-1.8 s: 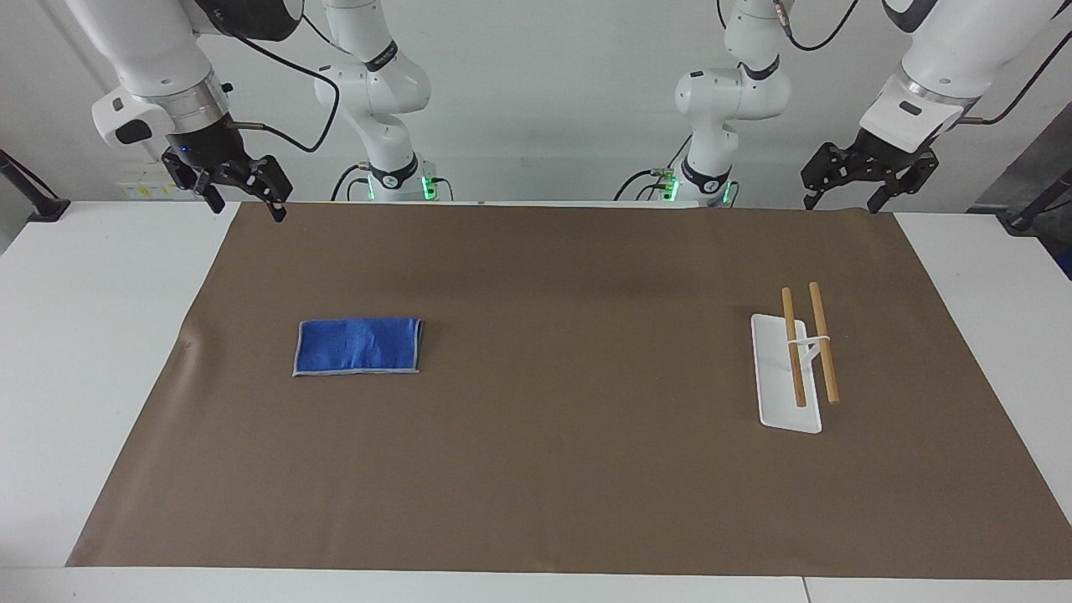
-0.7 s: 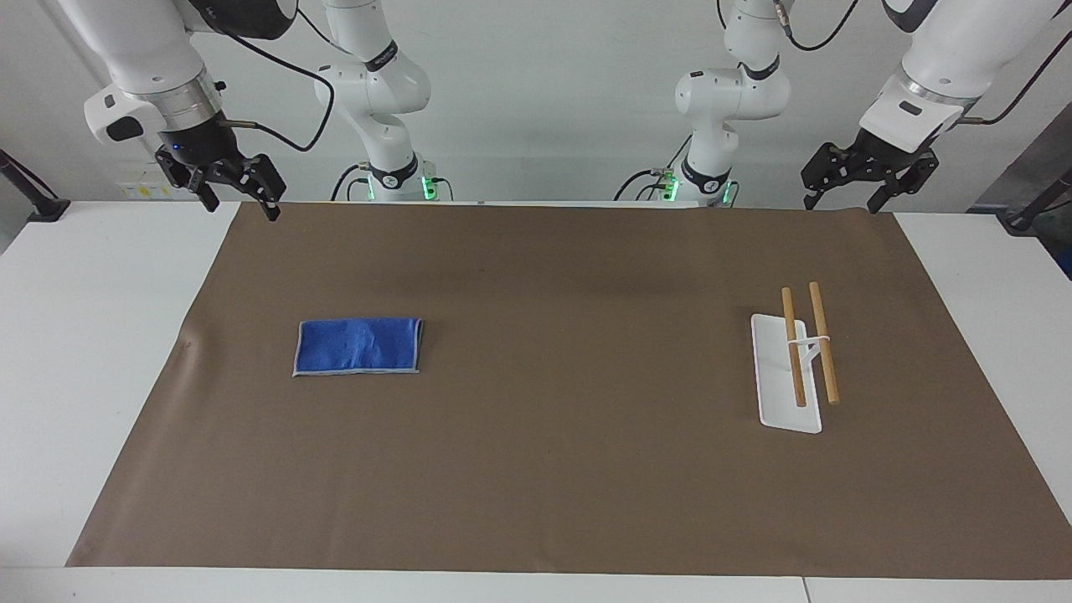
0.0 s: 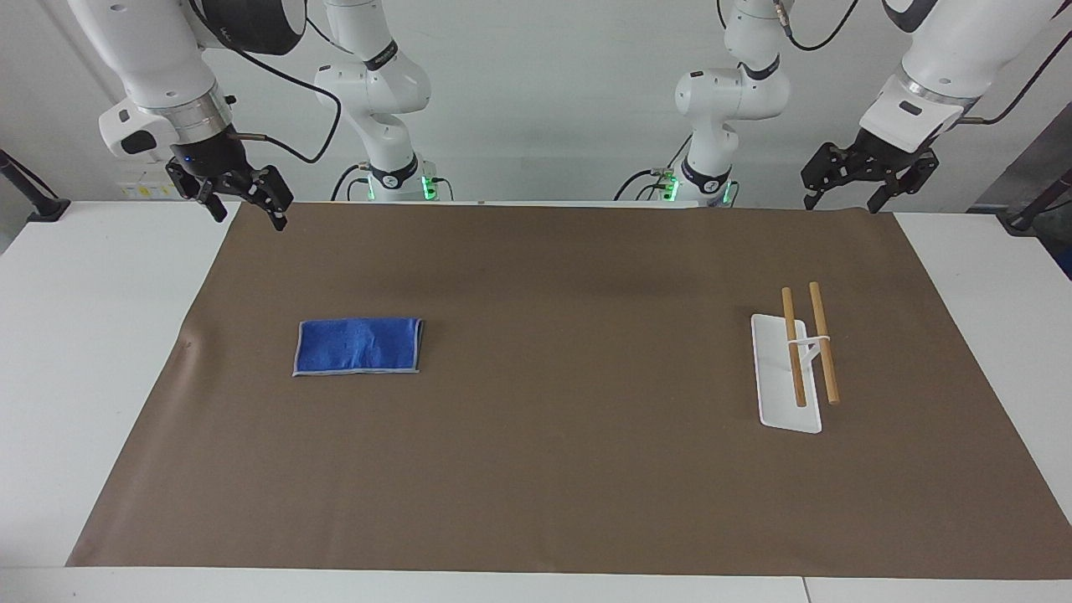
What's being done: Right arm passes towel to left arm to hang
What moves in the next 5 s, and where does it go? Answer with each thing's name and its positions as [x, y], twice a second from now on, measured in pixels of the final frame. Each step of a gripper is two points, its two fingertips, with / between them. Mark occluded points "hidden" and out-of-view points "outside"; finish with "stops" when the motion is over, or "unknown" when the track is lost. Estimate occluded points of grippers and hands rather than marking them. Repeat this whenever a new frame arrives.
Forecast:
blue towel: [357, 347] [357, 347] [357, 347] [357, 347] [357, 347] [359, 347] [362, 348] [382, 342] [423, 317] [481, 286] [534, 269]
robot's left gripper: [812, 205]/[871, 207] [812, 205]/[871, 207] [812, 205]/[871, 207] [812, 205]/[871, 207] [812, 205]/[871, 207] [812, 205]/[871, 207] [810, 204]/[869, 206] [805, 201]/[864, 204] [787, 204]/[840, 208] [761, 218]/[798, 214] [712, 251]/[723, 233]
robot's right gripper: [223, 218]/[280, 226] [264, 275]/[317, 280] [309, 319]/[358, 320] [329, 337]/[374, 337] [336, 340]/[379, 338] [341, 344]/[378, 341] [358, 346]/[361, 346] [363, 332]/[364, 332] [403, 302]/[405, 302] [461, 271]/[463, 271] [517, 252]/[518, 251]

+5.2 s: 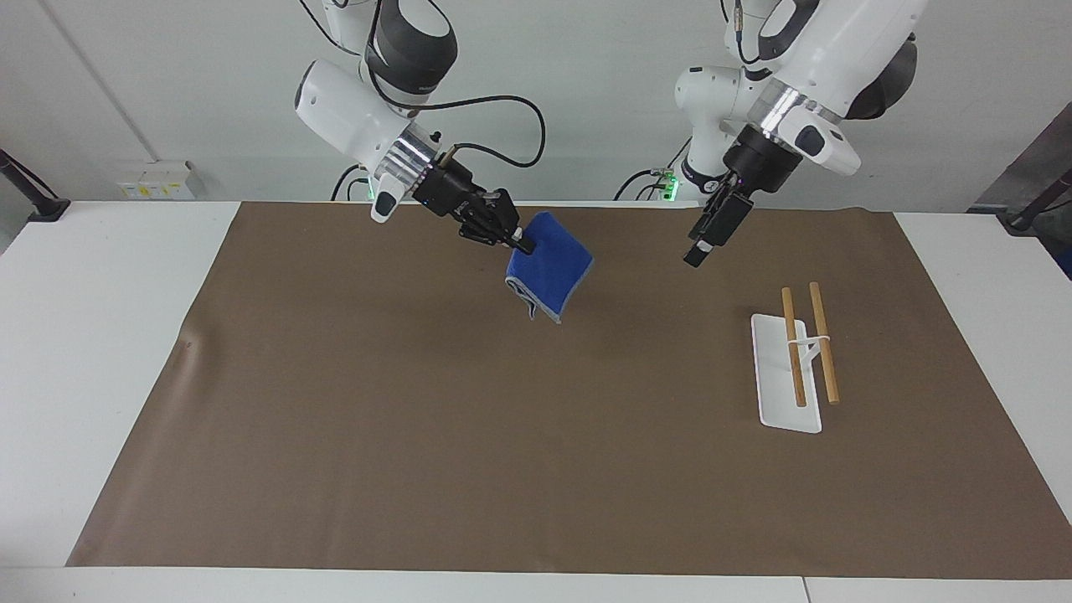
blue towel: [549, 265] [569, 269] [574, 270] [575, 270] [576, 271] [579, 276] [599, 295] [673, 326] [747, 345] [796, 348] [823, 347]
robot's left gripper: [693, 262]/[695, 241] [638, 269]/[631, 242] [618, 262]/[608, 238] [602, 282]/[592, 264] [596, 278]/[595, 278] [597, 279]/[597, 278] [612, 287]/[611, 286] [688, 320]/[687, 320] [768, 340]/[768, 340] [824, 342]/[823, 341] [869, 341]/[868, 341]
robot's right gripper: [530, 251]/[532, 250] [554, 257]/[555, 256] [555, 257]/[556, 256] [555, 257]/[556, 256] [555, 257]/[556, 256] [545, 264]/[551, 259] [491, 290]/[523, 270] [405, 313]/[454, 300] [342, 281]/[399, 274] [263, 224]/[323, 229] [221, 199]/[280, 207]

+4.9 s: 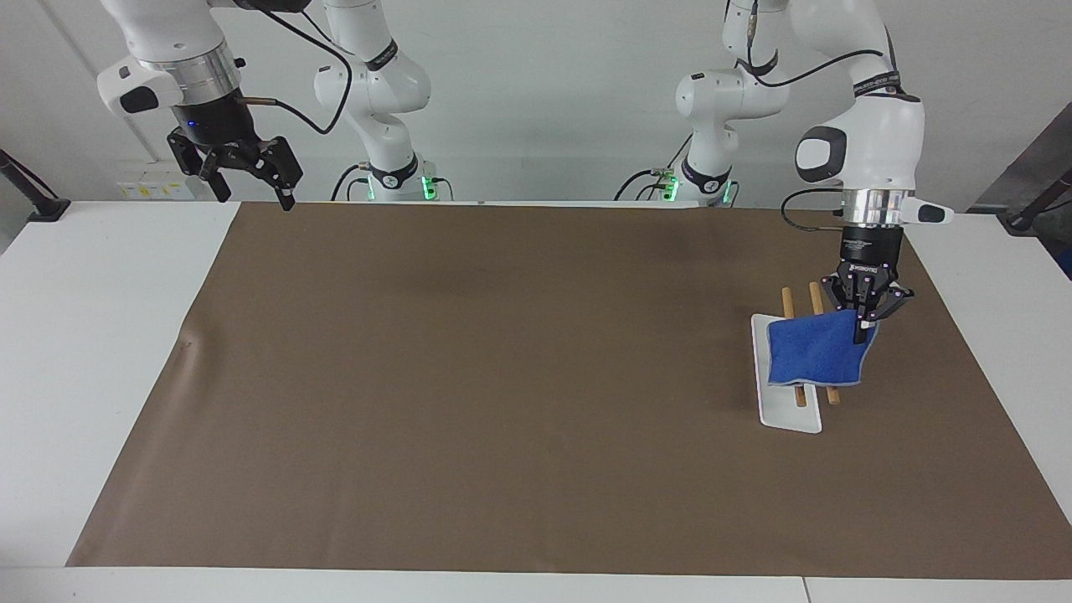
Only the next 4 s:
blue towel: [821, 348] [829, 344] [825, 338] [815, 338] [800, 344] stops
robot's left gripper: [861, 342]/[860, 341] [884, 335]/[883, 334] [882, 328]/[881, 328] [886, 326]/[875, 323] [904, 320]/[852, 300] [922, 306]/[870, 279] [858, 319]/[834, 286] [782, 312]/[807, 289] [776, 279]/[829, 272]

